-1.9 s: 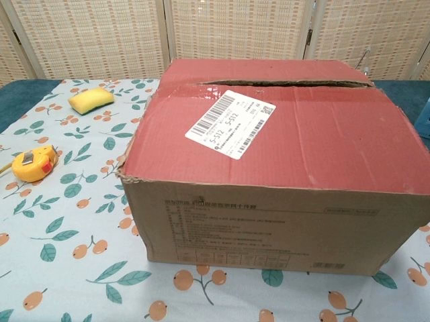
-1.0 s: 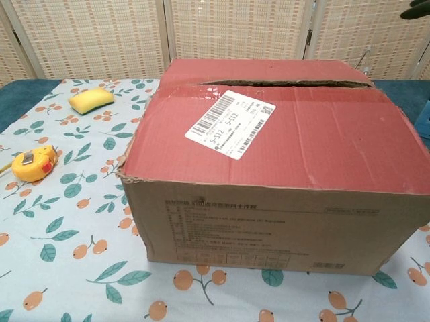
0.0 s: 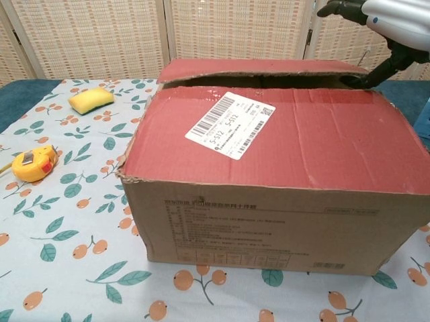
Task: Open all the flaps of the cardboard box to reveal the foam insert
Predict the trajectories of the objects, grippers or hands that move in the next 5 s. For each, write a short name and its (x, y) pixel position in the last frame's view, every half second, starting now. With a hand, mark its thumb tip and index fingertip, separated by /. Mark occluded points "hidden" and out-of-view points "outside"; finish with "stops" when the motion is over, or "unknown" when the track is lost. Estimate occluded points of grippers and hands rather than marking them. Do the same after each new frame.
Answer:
cardboard box with red flaps: (274, 165) (274, 149) (274, 161) (274, 165) (274, 165) (274, 165) (274, 165) (274, 165) (275, 164) (269, 148) (256, 141)
right robot hand: (341, 79)/(318, 14) (328, 22)/(311, 2) (328, 3)/(314, 0) (340, 4)/(329, 0) (386, 12)/(373, 37) (395, 38)/(368, 78) (395, 54)/(364, 89) (393, 56)/(360, 90) (407, 42)/(374, 72) outside outside

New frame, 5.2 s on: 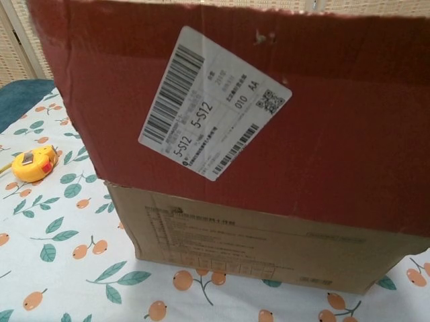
cardboard box with red flaps: (251, 140) (249, 157) (246, 156) (260, 206) (265, 205) (265, 205) (265, 205) (265, 205) (265, 205) (267, 204) (270, 203)
right robot hand: outside outside outside outside outside (359, 14)/(361, 13) (287, 54)/(294, 55) (241, 92)/(255, 94) (236, 108)/(254, 112) (249, 108)/(268, 112) (282, 72)/(298, 83)

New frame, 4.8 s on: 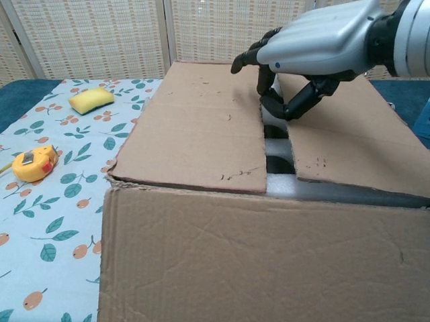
cardboard box with red flaps: (269, 204) (271, 201) (280, 200) (285, 199) stops
right robot hand: (261, 100)/(280, 105) (313, 30)/(325, 52) outside outside outside outside outside outside outside outside outside
left robot hand: outside outside outside outside outside outside outside (116, 2)/(166, 62) (200, 12)/(238, 71) (296, 26)/(320, 80) (303, 42)/(323, 89)

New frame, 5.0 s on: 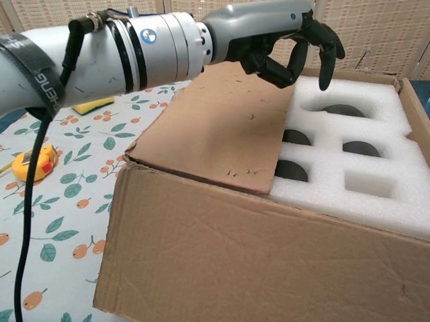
cardboard box with red flaps: (285, 199) (285, 199) (285, 199) (285, 199) (283, 198) (272, 195) (268, 192) (266, 188) (261, 181) (260, 184) (267, 195)
left robot hand: (303, 42)/(323, 89) (309, 77)/(325, 119) (303, 83)/(315, 123) (293, 85)/(301, 124) (284, 80)/(288, 118) (268, 62)/(273, 100) (254, 13)/(259, 56) (207, 1)/(214, 10) outside outside outside

